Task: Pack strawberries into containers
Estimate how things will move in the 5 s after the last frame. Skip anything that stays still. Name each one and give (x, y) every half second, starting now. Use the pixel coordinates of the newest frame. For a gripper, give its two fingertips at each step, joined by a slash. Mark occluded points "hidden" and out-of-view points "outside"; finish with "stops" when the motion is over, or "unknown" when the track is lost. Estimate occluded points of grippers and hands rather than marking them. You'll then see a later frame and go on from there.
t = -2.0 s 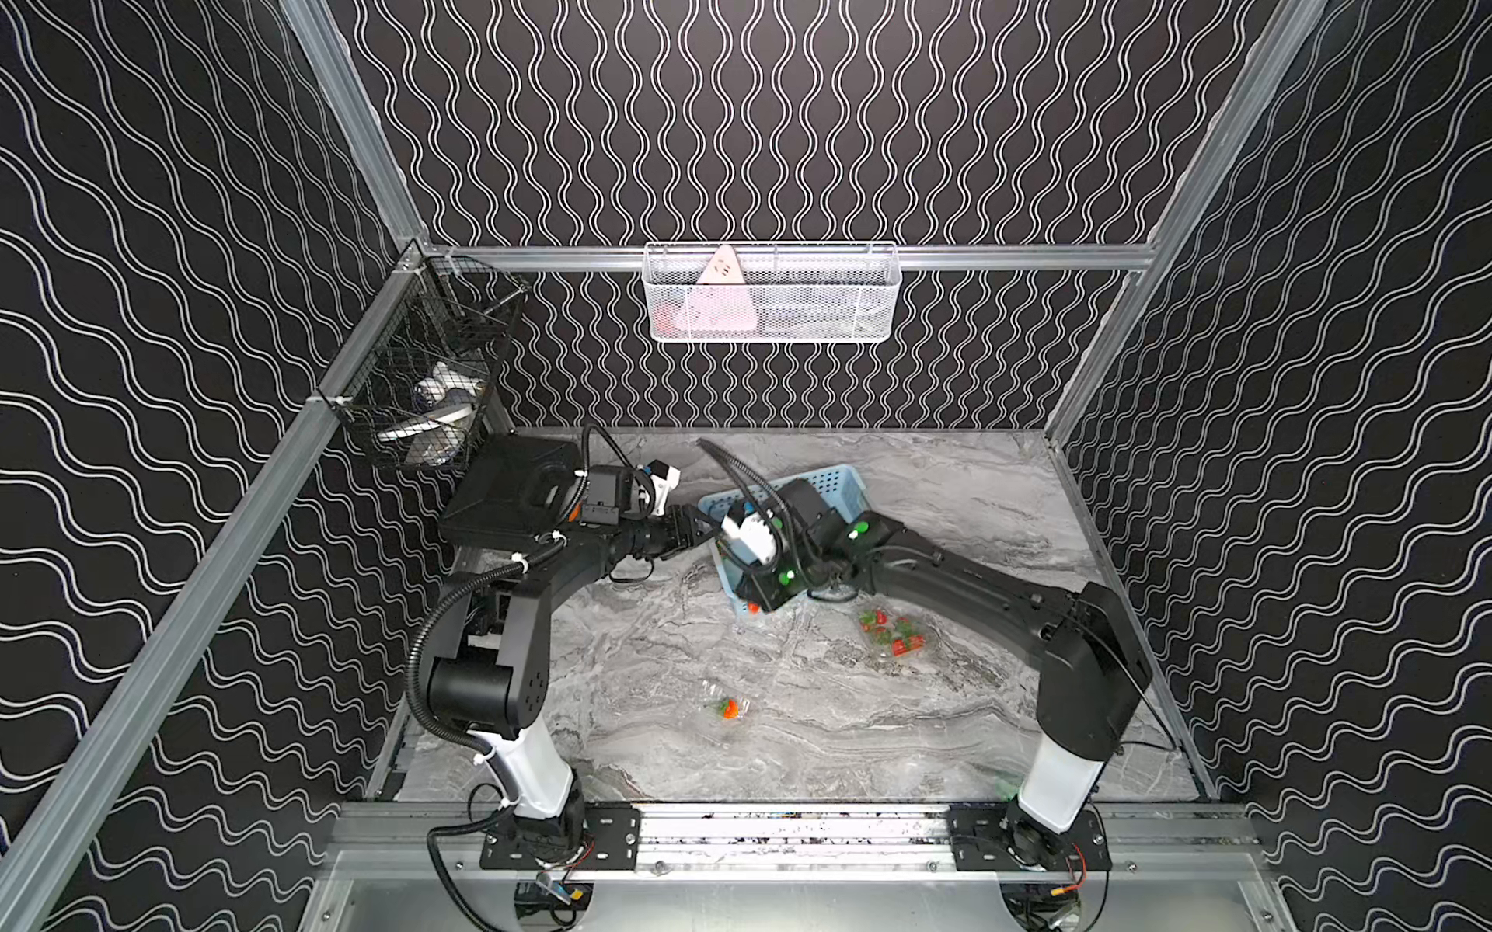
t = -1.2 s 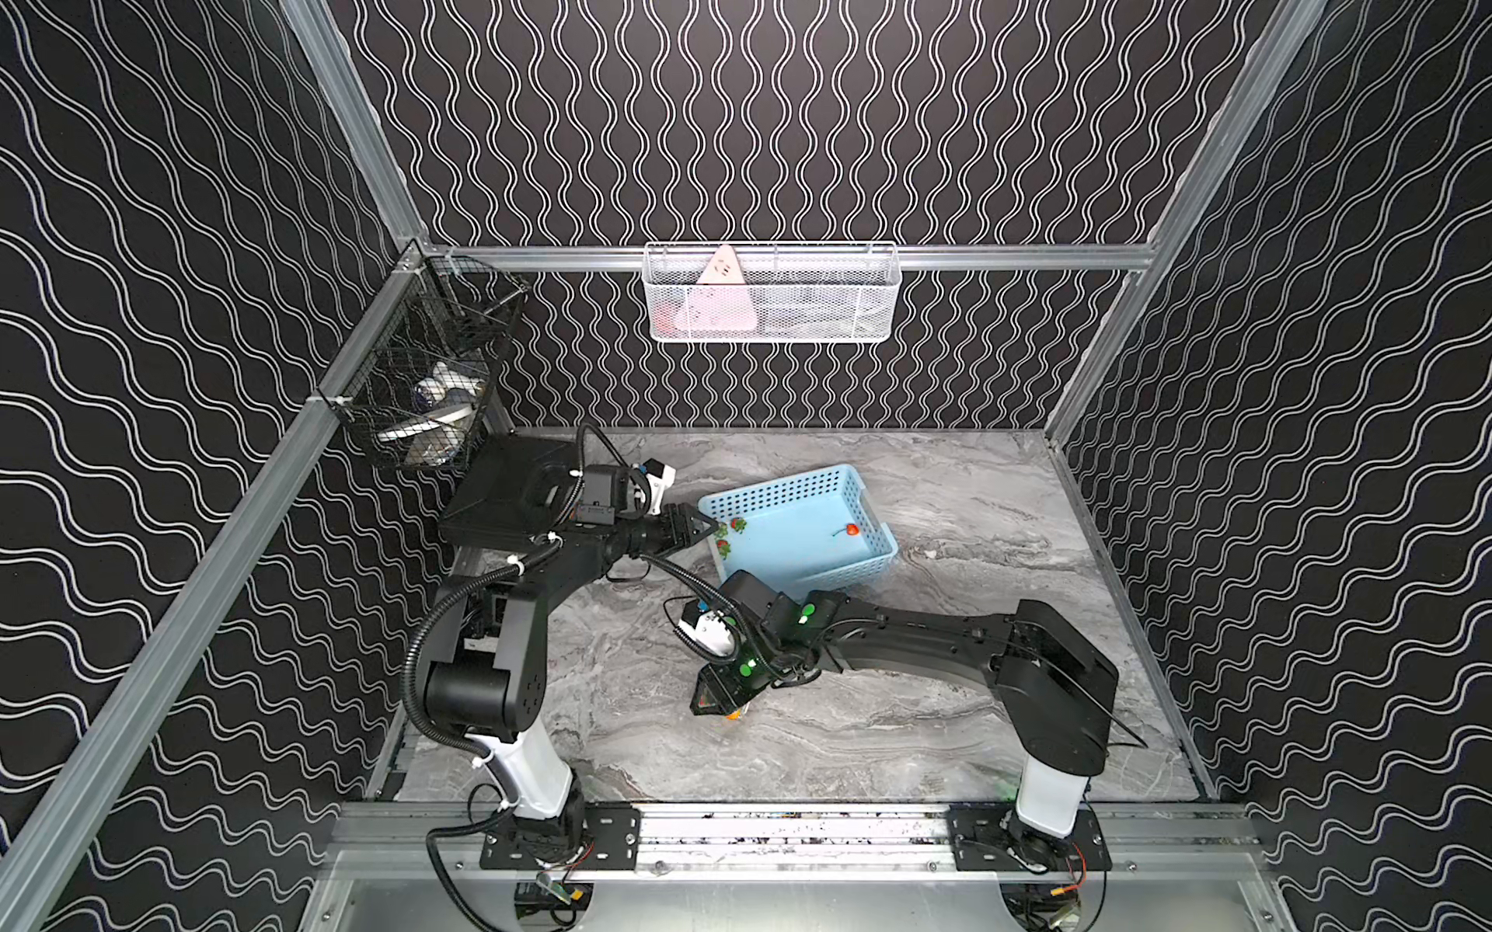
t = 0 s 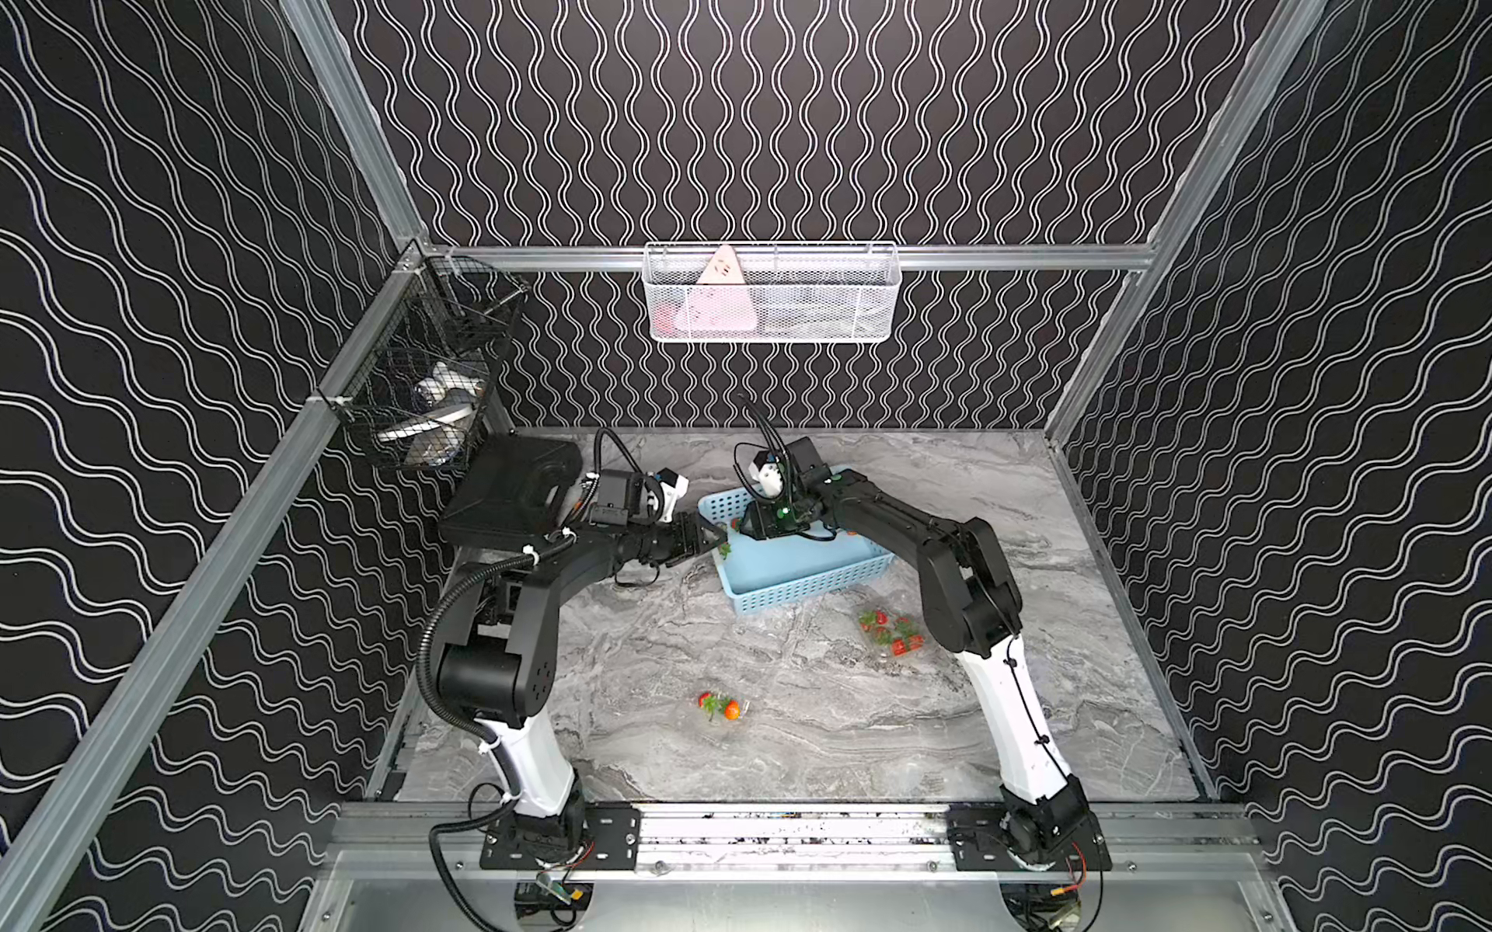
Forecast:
red strawberry: (737, 524) (737, 524) (736, 527) (739, 556) (716, 689) (725, 716) (741, 718) stops
robot's right gripper: (740, 529)/(760, 525) (733, 530)/(746, 527) (745, 525)/(746, 525) (744, 553)/(745, 552) (725, 704)/(726, 703) (716, 725)/(732, 709) (753, 544)/(773, 540) (734, 533)/(752, 531) (713, 549)/(731, 545) (720, 545)/(731, 540) (759, 524)/(768, 521)

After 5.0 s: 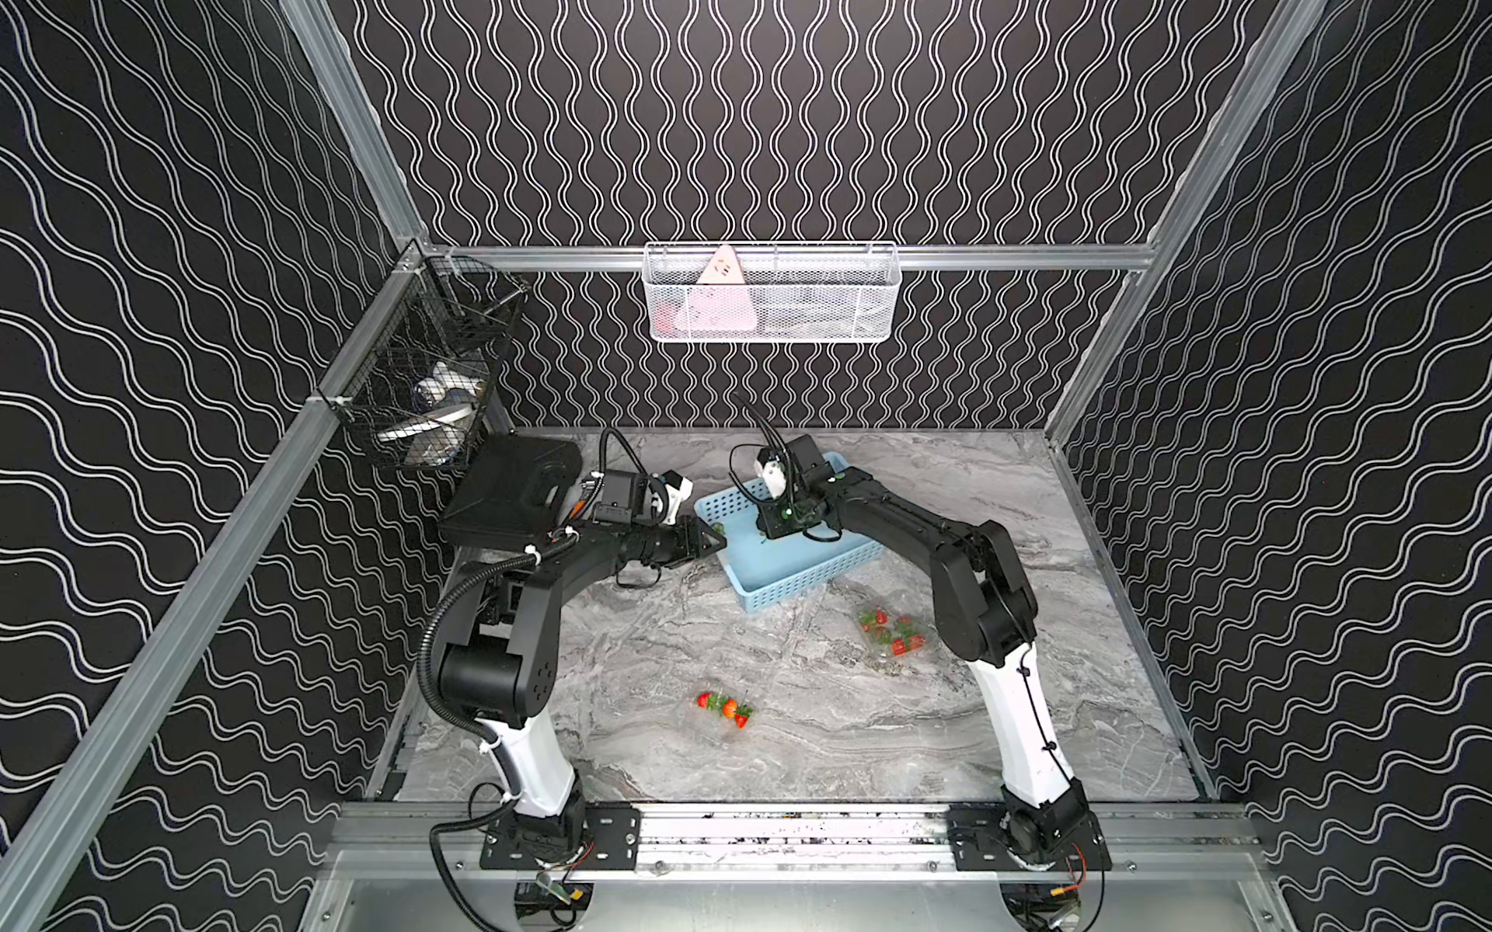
red strawberry: hidden hidden (844, 515) (844, 515) hidden hidden hidden hidden hidden (865, 538) (865, 538)
robot's right gripper: (759, 524)/(768, 521) (754, 539)/(762, 536) (709, 702)/(717, 696) (699, 718)/(720, 701) (761, 544)/(782, 541) (737, 527)/(756, 525) (713, 526)/(730, 524) (701, 528)/(717, 523) (743, 525)/(751, 523) (765, 515)/(773, 513) (725, 657)/(733, 652)

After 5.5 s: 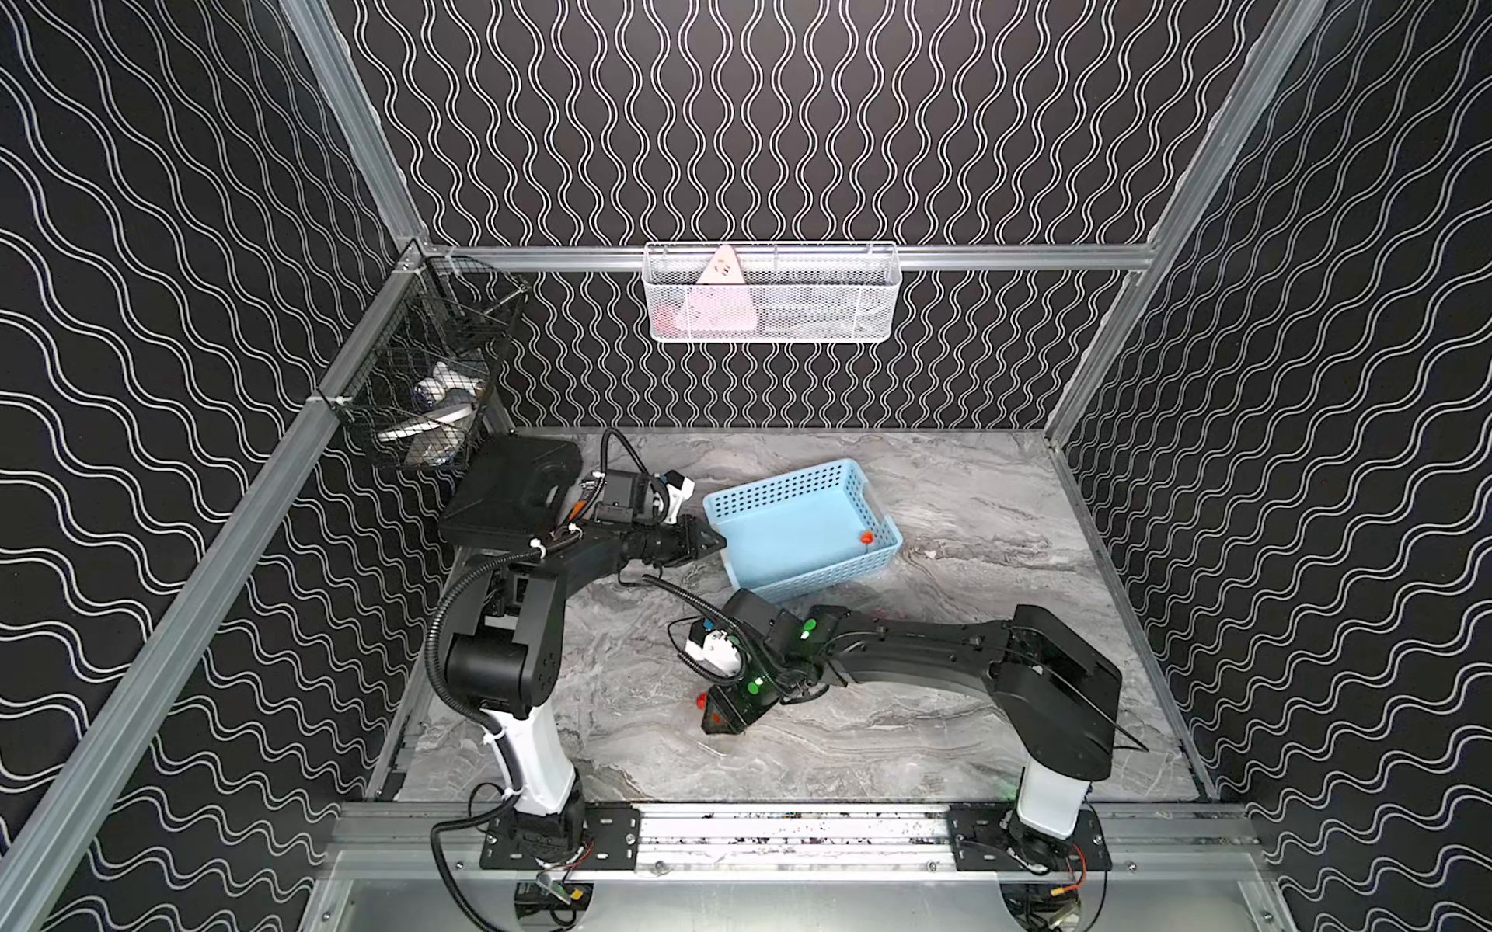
robot's right gripper: (705, 727)/(723, 713) (758, 580)/(779, 574) (824, 528)/(847, 521) (859, 540)/(885, 531) (862, 547)/(888, 543) (841, 521)/(865, 519) (860, 530)/(885, 526) (866, 524)/(881, 522) (869, 510)/(874, 510) (856, 510)/(878, 509) (852, 519)/(875, 517)

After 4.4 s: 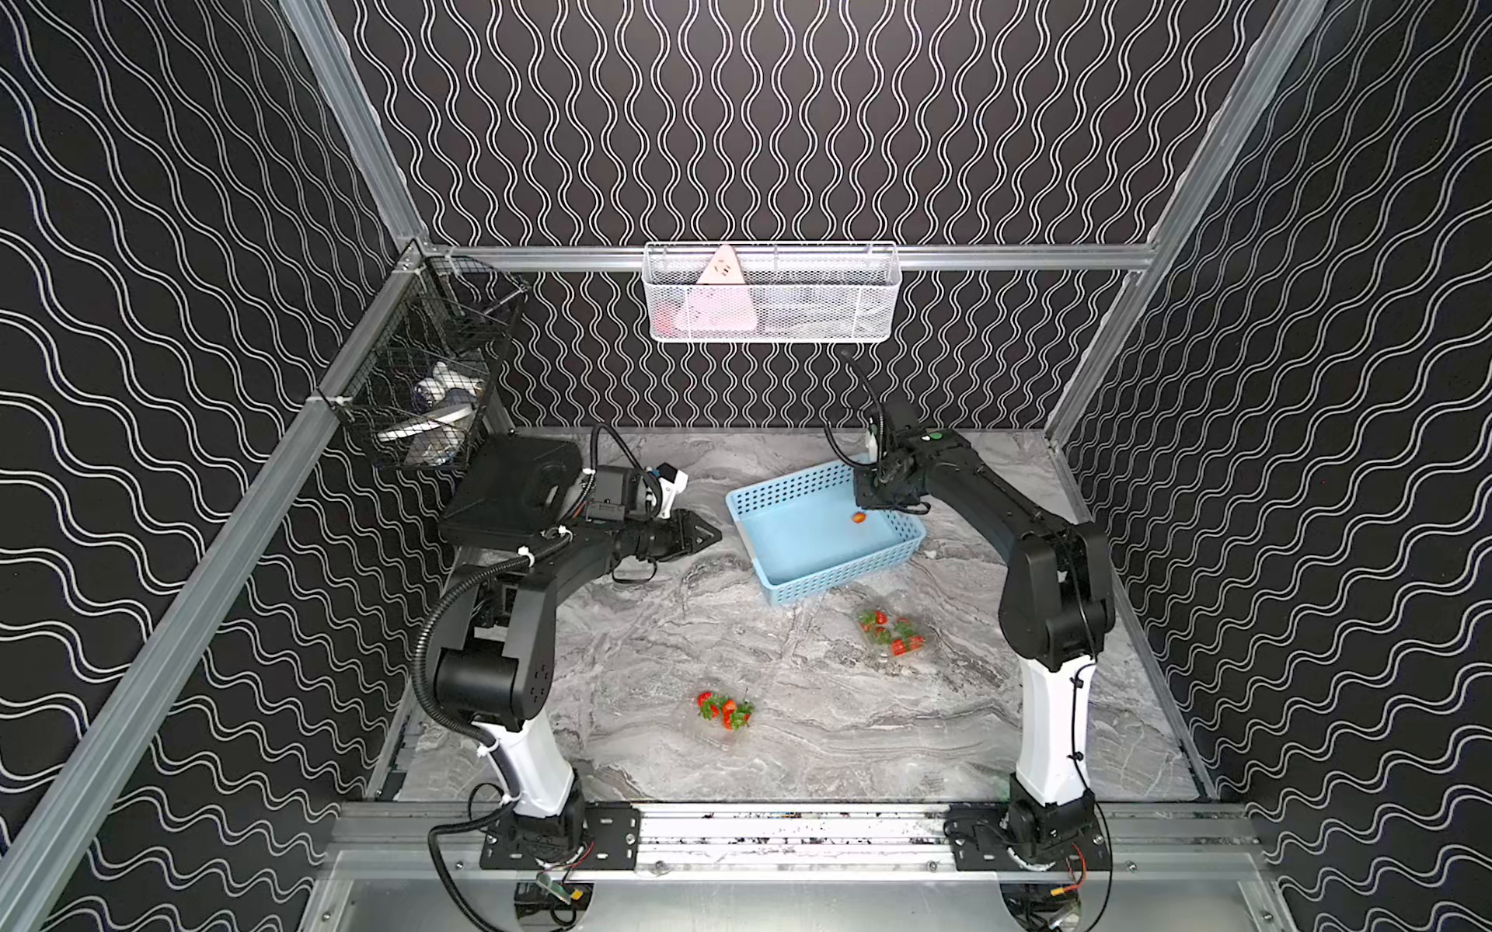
red strawberry: (858, 517) hidden hidden hidden hidden (770, 609) (728, 696) (721, 738) stops
robot's left gripper: (710, 538)/(720, 535) (709, 538)/(720, 534) (708, 538)/(718, 535) (708, 539)/(718, 535) (708, 538)/(718, 535) (690, 522)/(709, 516) (626, 541)/(651, 533) (622, 580)/(646, 572) (639, 608)/(661, 603) (648, 615)/(669, 610) (650, 615)/(671, 609)
robot's right gripper: (861, 500)/(876, 500) (853, 519)/(877, 517) (850, 519)/(869, 517) (854, 516)/(865, 515) (853, 492)/(864, 491) (758, 626)/(768, 621) (718, 700)/(727, 693) (713, 719)/(733, 703) (776, 642)/(799, 633) (782, 643)/(805, 638) (767, 645)/(788, 641)

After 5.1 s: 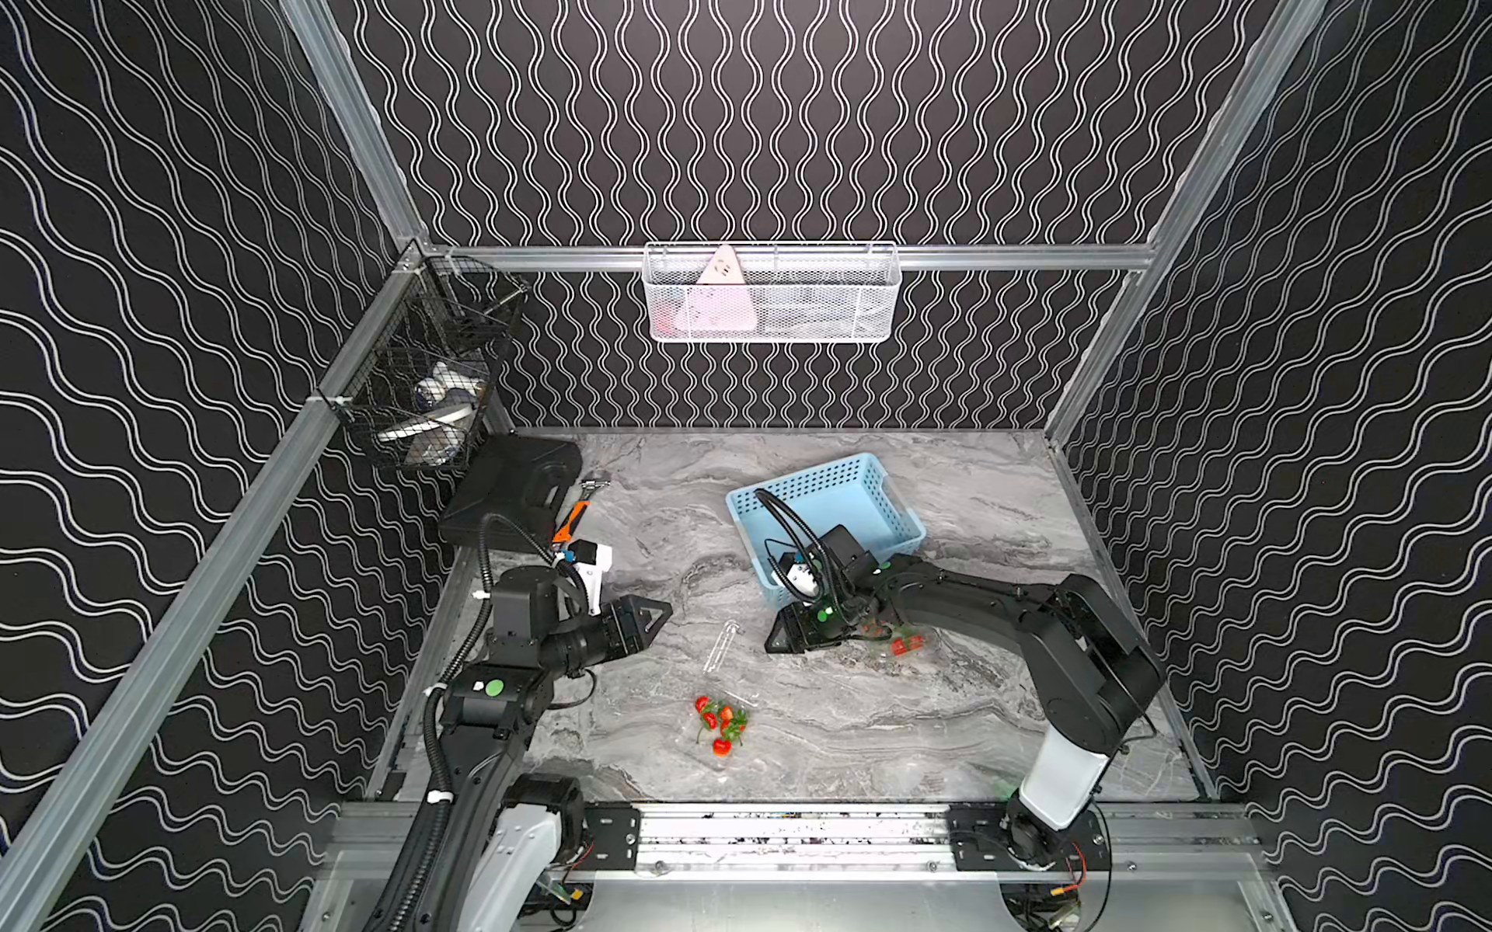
clear clamshell container: (727, 697) (729, 694) (744, 676) (783, 674) (805, 688) (783, 700) stops
orange-red strawberry: (727, 715) (728, 713) (737, 692) (778, 681) (798, 690) (783, 692) hidden hidden hidden hidden hidden
red strawberry: (704, 704) (706, 701) (718, 680) (759, 669) (780, 681) (764, 683) (760, 685) (762, 685) hidden hidden hidden
red strawberry: (739, 722) (740, 720) (748, 701) (789, 693) (810, 704) (793, 708) hidden hidden hidden hidden hidden
red strawberry: (730, 732) (731, 729) (739, 708) (775, 705) (794, 718) (778, 720) (774, 722) hidden hidden hidden hidden
red strawberry: (711, 720) (712, 717) (720, 697) (759, 690) (780, 699) (764, 702) (762, 704) hidden hidden hidden hidden
red strawberry: (723, 746) (723, 743) (727, 725) (759, 714) (777, 722) (760, 725) (758, 725) hidden hidden hidden hidden
robot's left gripper: (651, 615)/(671, 609) (651, 614)/(672, 608) (653, 614)/(673, 608) (686, 628)/(705, 624) (704, 641)/(724, 637) (702, 642)/(721, 638) (701, 641)/(720, 638) (706, 651)/(725, 648) (722, 683)/(742, 681) (726, 689)/(747, 688) (719, 698)/(740, 697)
robot's right gripper: (767, 649)/(787, 646) (761, 654)/(770, 652) (782, 637)/(784, 636) (831, 630)/(835, 630) (842, 651)/(853, 649) (796, 680)/(814, 671) (769, 709)/(788, 696) (753, 733)/(773, 720) stops

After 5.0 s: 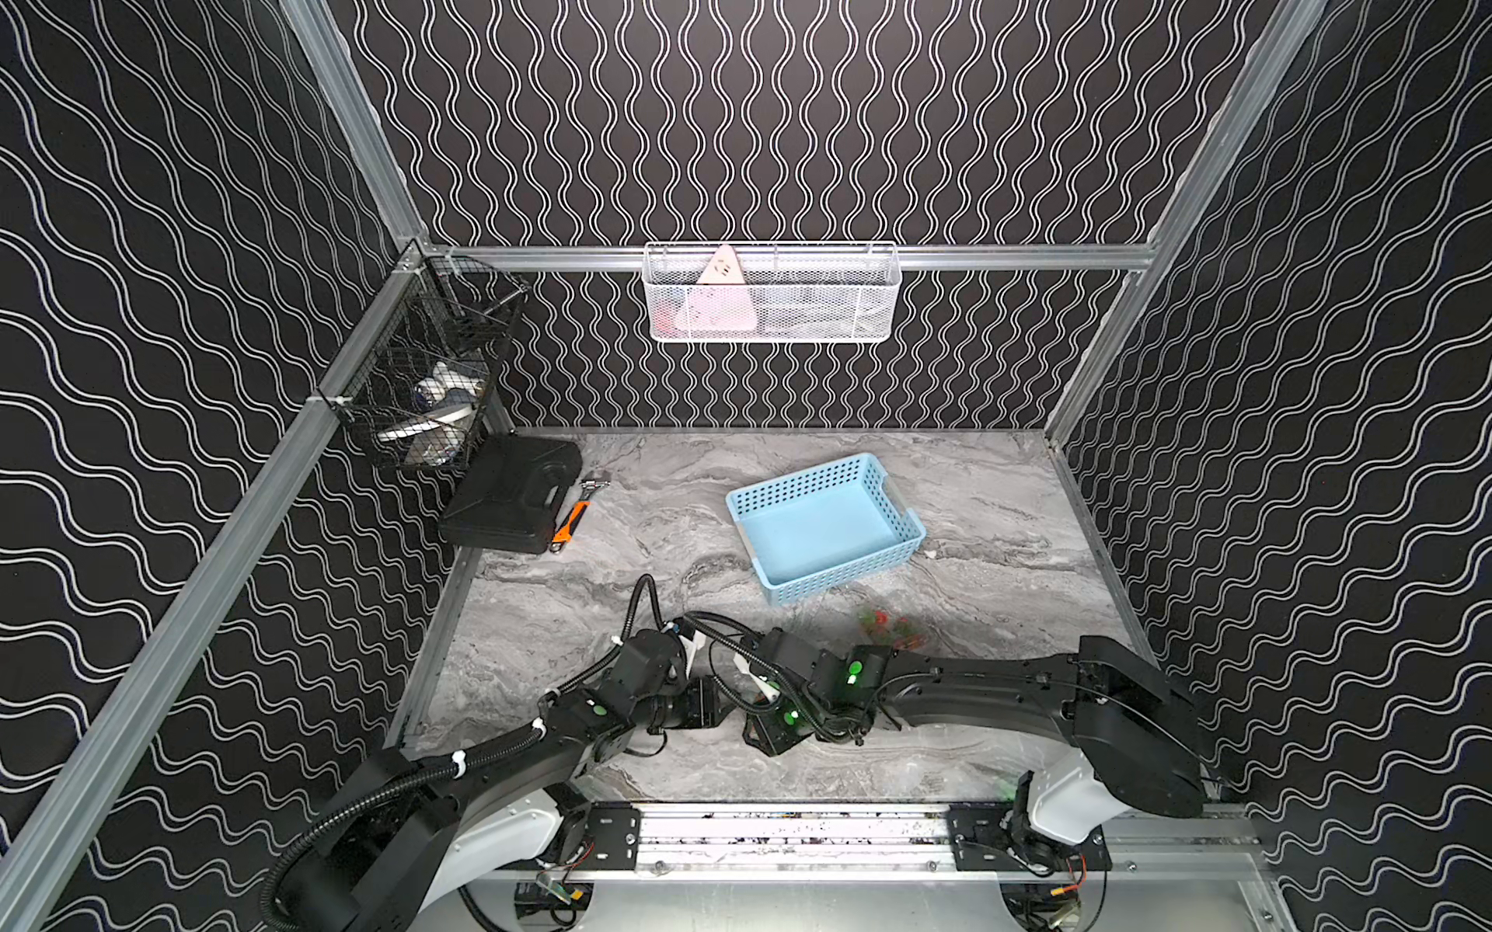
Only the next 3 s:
robot's left gripper: (719, 700)/(740, 699) (724, 693)/(745, 693) (715, 632)/(750, 637) (586, 587)/(643, 572) (577, 585)/(635, 583) (594, 558)/(649, 561) (595, 559)/(650, 562)
robot's right gripper: (746, 738)/(765, 727) (747, 736)/(766, 725) (808, 620)/(845, 613) (1008, 561)/(1065, 595) (999, 575)/(1052, 605) (981, 560)/(1033, 581) (977, 555)/(1029, 574)

